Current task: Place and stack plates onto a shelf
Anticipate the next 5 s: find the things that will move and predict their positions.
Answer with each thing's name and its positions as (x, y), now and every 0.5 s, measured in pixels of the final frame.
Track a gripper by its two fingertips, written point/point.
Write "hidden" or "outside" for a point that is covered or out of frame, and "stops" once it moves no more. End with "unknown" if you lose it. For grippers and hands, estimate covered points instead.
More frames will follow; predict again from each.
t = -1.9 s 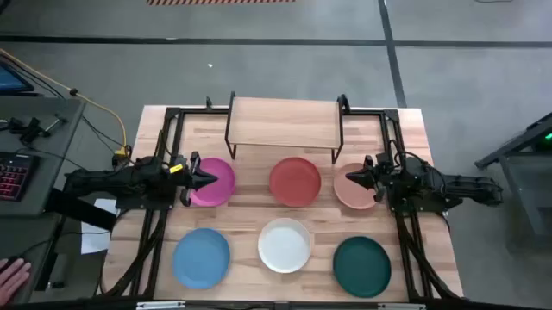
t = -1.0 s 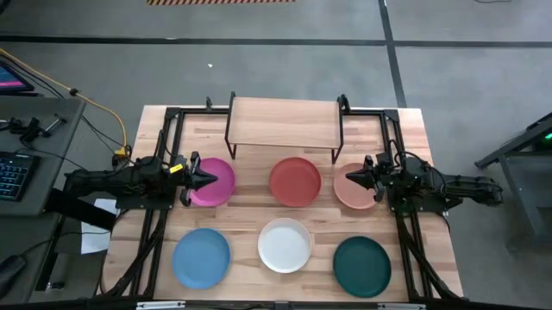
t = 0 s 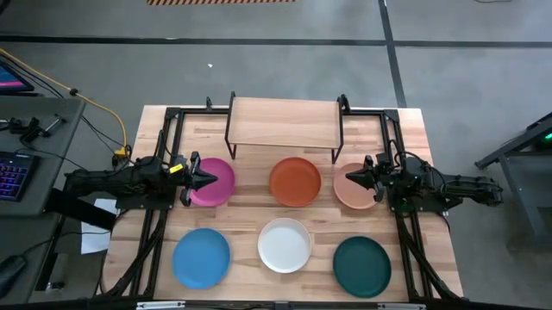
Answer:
robot's right gripper: (346, 176)/(346, 176) (346, 176)/(346, 176) (346, 176)/(346, 176) (346, 176)/(346, 176) (346, 176)/(346, 176) (352, 156)/(352, 156) (355, 149)/(355, 149) (317, 179)/(322, 178) (315, 192)/(322, 193) (314, 190)/(320, 191) (314, 187)/(314, 187)

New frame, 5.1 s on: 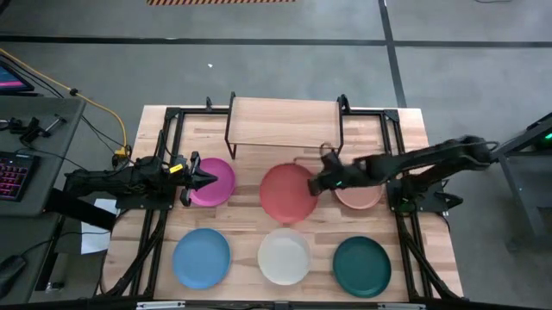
red plate: (289, 193) (309, 121) stops
robot's left gripper: (217, 179)/(217, 179) (217, 179)/(217, 179) (217, 179)/(217, 179) (217, 179)/(217, 179) (217, 179)/(217, 179) (217, 179)/(217, 179) (217, 179)/(217, 179) (209, 162)/(209, 162) (203, 145)/(202, 146) (216, 181)/(218, 188) (209, 196)/(213, 203)
robot's right gripper: (312, 179)/(312, 179) (336, 121)/(336, 121) (329, 119)/(329, 119) (332, 119)/(334, 120) (342, 116)/(347, 117) (326, 147)/(328, 142) stops

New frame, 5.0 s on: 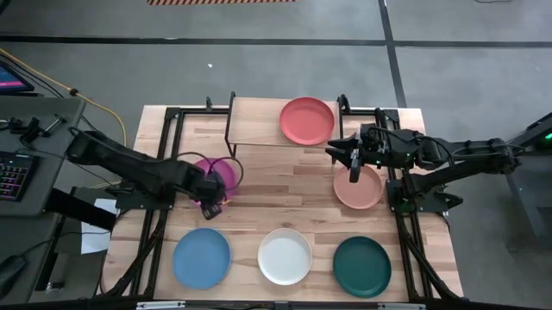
magenta plate: (210, 182) (210, 182) (210, 183) (210, 188) (242, 165) (275, 142) (307, 119) stops
robot's left gripper: (209, 195)/(213, 203) (217, 198)/(221, 206) (215, 200)/(218, 206) (214, 207)/(214, 207) (251, 165)/(251, 165) (284, 138)/(284, 138) (294, 139)/(294, 139) (300, 131)/(298, 137) (277, 119)/(279, 128) (240, 132)/(240, 136) (237, 145)/(237, 145)
robot's right gripper: (326, 150)/(328, 144) (326, 150)/(328, 144) (326, 150)/(328, 144) (326, 150)/(328, 144) (326, 150)/(328, 145) (326, 145)/(328, 139) (328, 140)/(329, 134) (328, 138)/(330, 132) (327, 136)/(330, 130) (316, 143)/(316, 142) (323, 140)/(323, 140)

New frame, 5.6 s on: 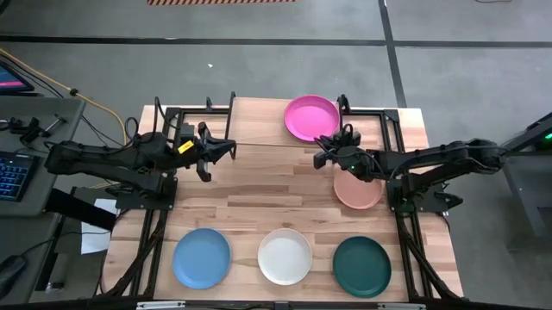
peach plate: (358, 186) (358, 186) (358, 186) (358, 186) (358, 186) (358, 186) (358, 186) (357, 186) (358, 188) (329, 191) (274, 166)
robot's right gripper: (320, 137)/(320, 137) (321, 136)/(321, 136) (319, 134)/(319, 134) (315, 133)/(315, 133) (326, 149)/(326, 149) (339, 198)/(343, 192) (344, 204)/(349, 197) (342, 208)/(348, 201) (347, 209)/(347, 209) (334, 223)/(334, 223) (279, 184)/(279, 184)

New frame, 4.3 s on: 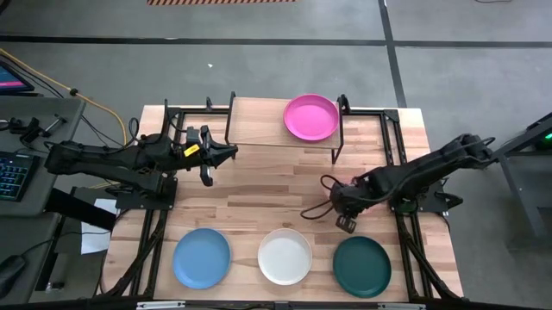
peach plate: (359, 190) (285, 193) (256, 127) (256, 116) stops
robot's left gripper: (238, 149)/(238, 149) (237, 147)/(237, 147) (213, 133)/(213, 133) (215, 135)/(215, 135) (217, 135)/(217, 135) (219, 136)/(219, 136) (231, 148)/(231, 148) (232, 150)/(232, 150) (243, 156)/(243, 156) (250, 161)/(250, 161) (227, 209)/(226, 215)
robot's right gripper: (342, 212)/(342, 212) (299, 211)/(299, 211) (268, 151)/(268, 151) (263, 134)/(263, 134) (261, 136)/(261, 135) (270, 147)/(271, 136) (299, 183)/(299, 171) (312, 194)/(314, 184) (302, 182)/(303, 173) stops

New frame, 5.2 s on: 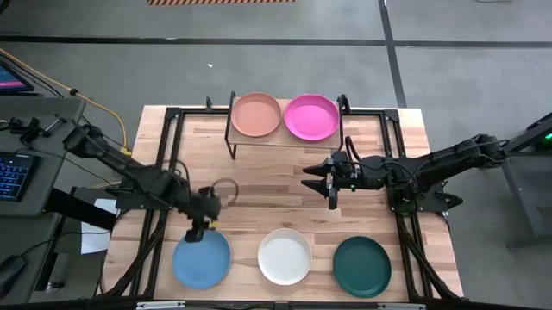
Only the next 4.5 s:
blue plate: (201, 258) (210, 250) (219, 241) (233, 225) (265, 180) (296, 134) (313, 112) (310, 119) stops
robot's left gripper: (216, 222)/(215, 230) (214, 226)/(212, 234) (212, 230)/(211, 233) (233, 185)/(233, 185) (269, 93)/(269, 93) (293, 98)/(293, 98) (289, 98)/(289, 99) (288, 96)/(294, 99) (273, 108)/(274, 114) (242, 154)/(241, 161)
robot's right gripper: (302, 181)/(303, 172) (302, 181)/(303, 172) (302, 183)/(304, 173) (307, 174)/(307, 165) (312, 168)/(312, 158) stops

